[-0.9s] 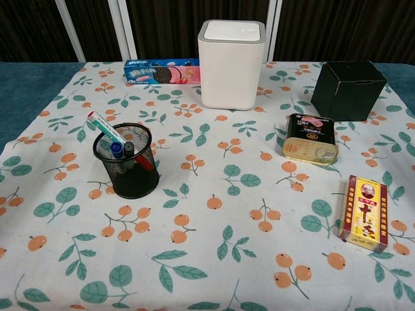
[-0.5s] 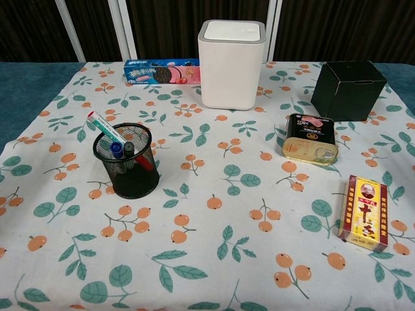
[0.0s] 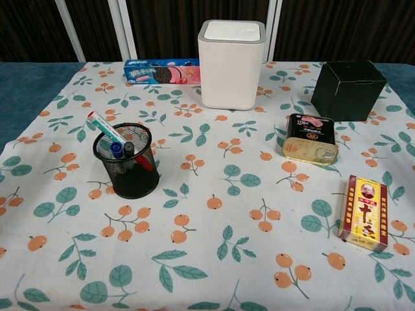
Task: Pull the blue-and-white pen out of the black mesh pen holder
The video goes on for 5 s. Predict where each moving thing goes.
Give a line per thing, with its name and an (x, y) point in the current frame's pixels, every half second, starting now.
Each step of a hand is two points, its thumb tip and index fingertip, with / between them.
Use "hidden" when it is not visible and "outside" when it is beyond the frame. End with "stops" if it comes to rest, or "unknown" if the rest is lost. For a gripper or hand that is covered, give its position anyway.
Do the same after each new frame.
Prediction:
blue-and-white marker pen: (120, 161) (120, 161) (120, 161) (120, 161) (120, 161) (120, 160) (121, 161) (121, 160) (109, 117) (36, 1) (21, 81)
red-capped green-and-white marker pen: (119, 141) (119, 141) (119, 141) (119, 141) (119, 141) (119, 141) (120, 142) (122, 140) (130, 136) (119, 146) (119, 146)
five-fingered robot hand: outside outside (61, 146)/(85, 93) (100, 155)/(113, 128) (109, 158)/(114, 140) (114, 158)/(118, 143) (118, 161)/(123, 145) (119, 159)/(123, 146) (99, 117)/(104, 100) outside outside

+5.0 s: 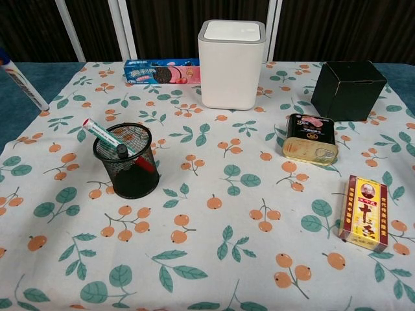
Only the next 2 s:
blue-and-white marker pen: (21, 81) (64, 97) (98, 108) (117, 120) (124, 129)
five-fingered robot hand: outside (78, 94)/(81, 84) (91, 99)/(99, 78) (56, 68)/(65, 37) (12, 35)/(19, 0)

